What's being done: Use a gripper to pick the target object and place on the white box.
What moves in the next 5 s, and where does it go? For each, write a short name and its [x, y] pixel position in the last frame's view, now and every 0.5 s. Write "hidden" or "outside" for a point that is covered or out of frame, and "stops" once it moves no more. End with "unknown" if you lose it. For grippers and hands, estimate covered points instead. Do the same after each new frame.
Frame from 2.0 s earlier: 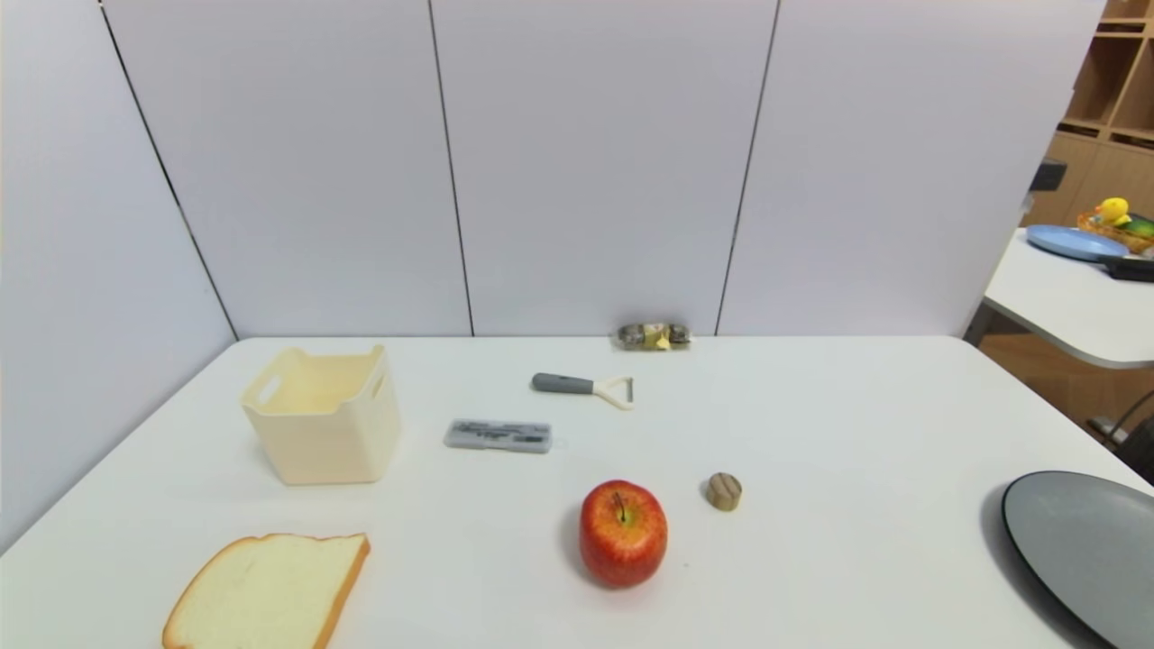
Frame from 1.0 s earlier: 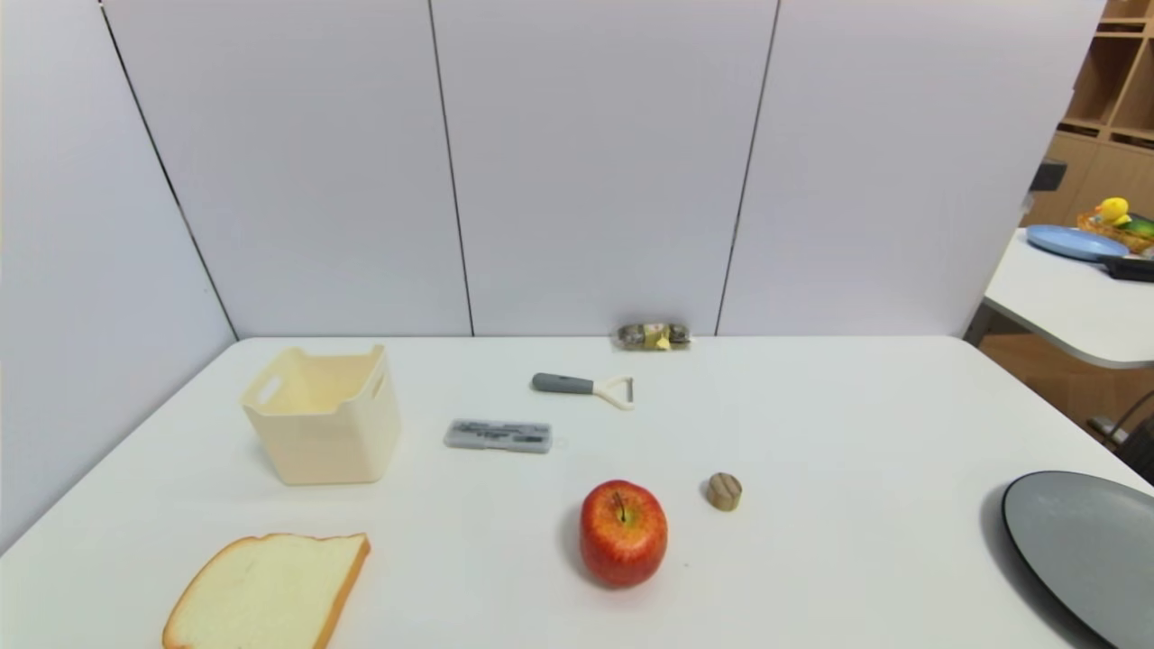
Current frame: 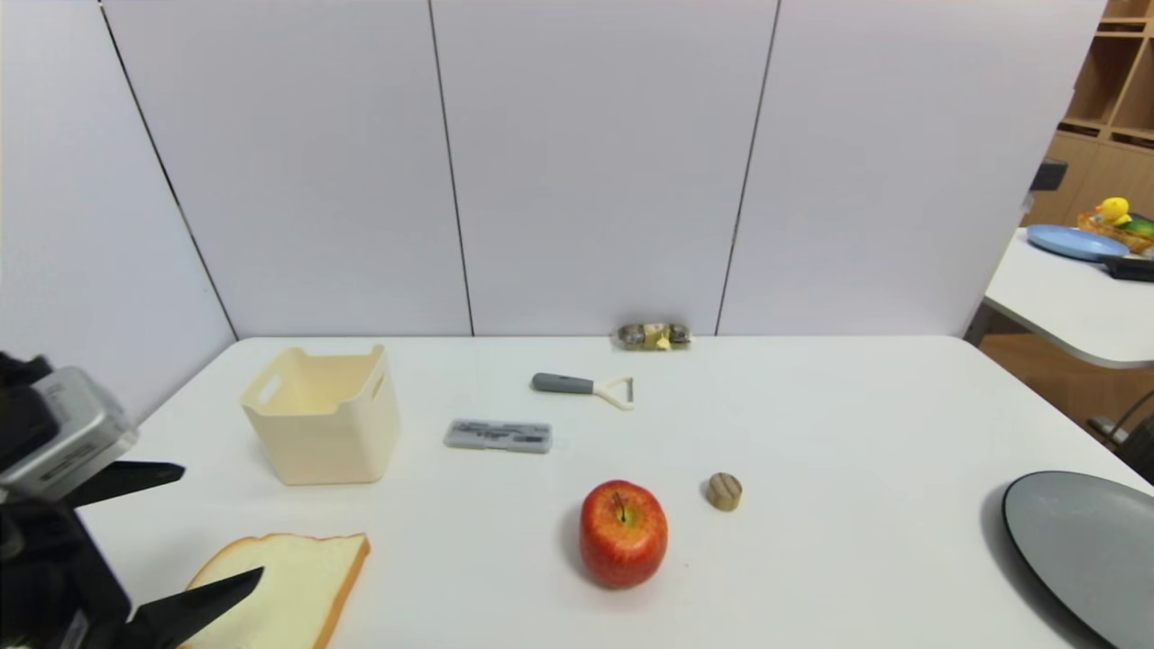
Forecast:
robot's left gripper: [200, 527] [433, 457] [576, 435] [672, 429] [723, 437] [726, 455] [717, 470] stops

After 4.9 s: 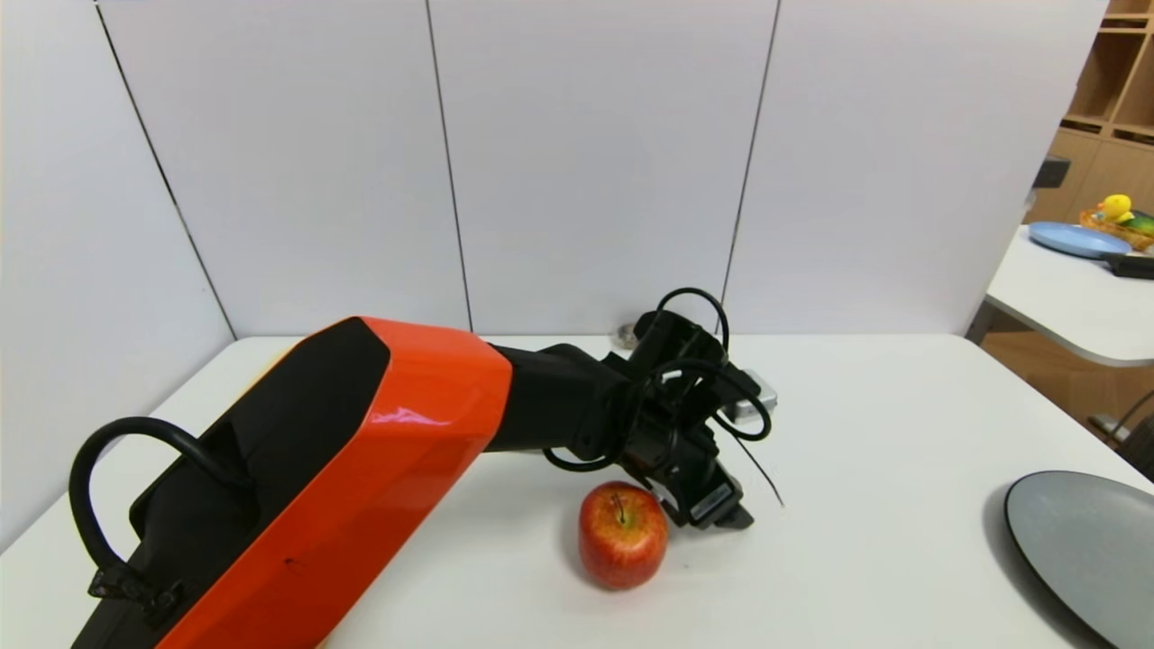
small brown walnut: hidden hidden hidden [526, 332] [434, 309] [331, 310] [318, 351] [328, 373] hidden hidden hidden
robot's left gripper: [718, 471] [718, 472] [690, 450] [592, 368] [430, 299] [321, 303] [310, 350] [326, 371] [329, 377] [312, 348] [221, 324]

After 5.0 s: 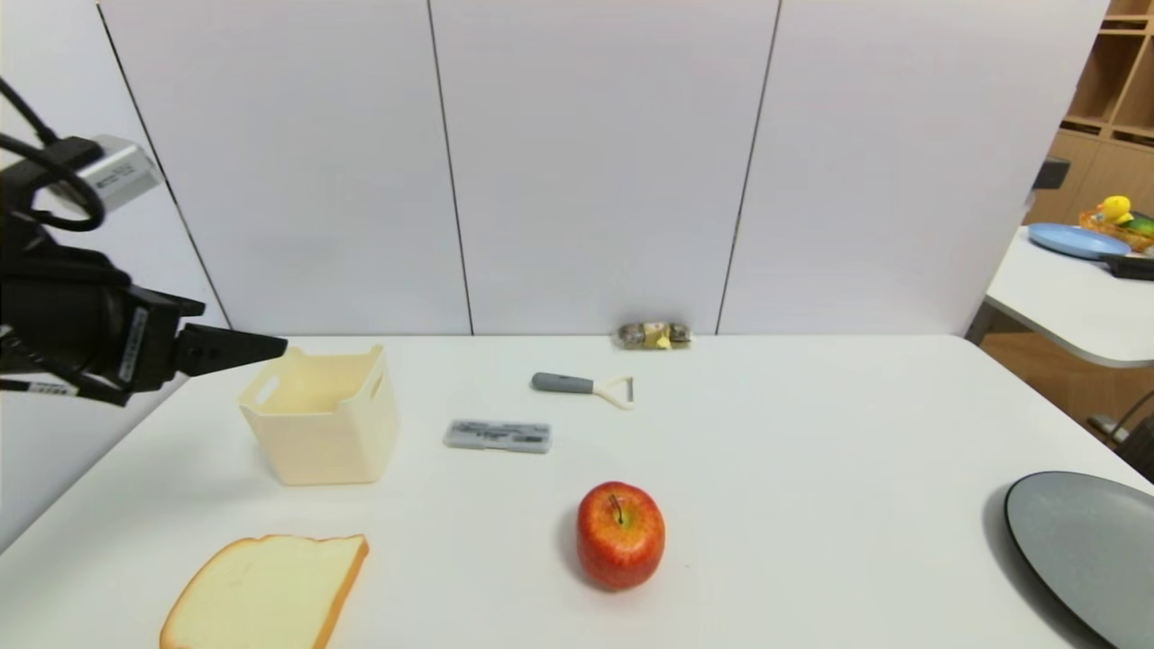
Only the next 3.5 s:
robot's left gripper: [221, 324] [37, 493] outside outside stops

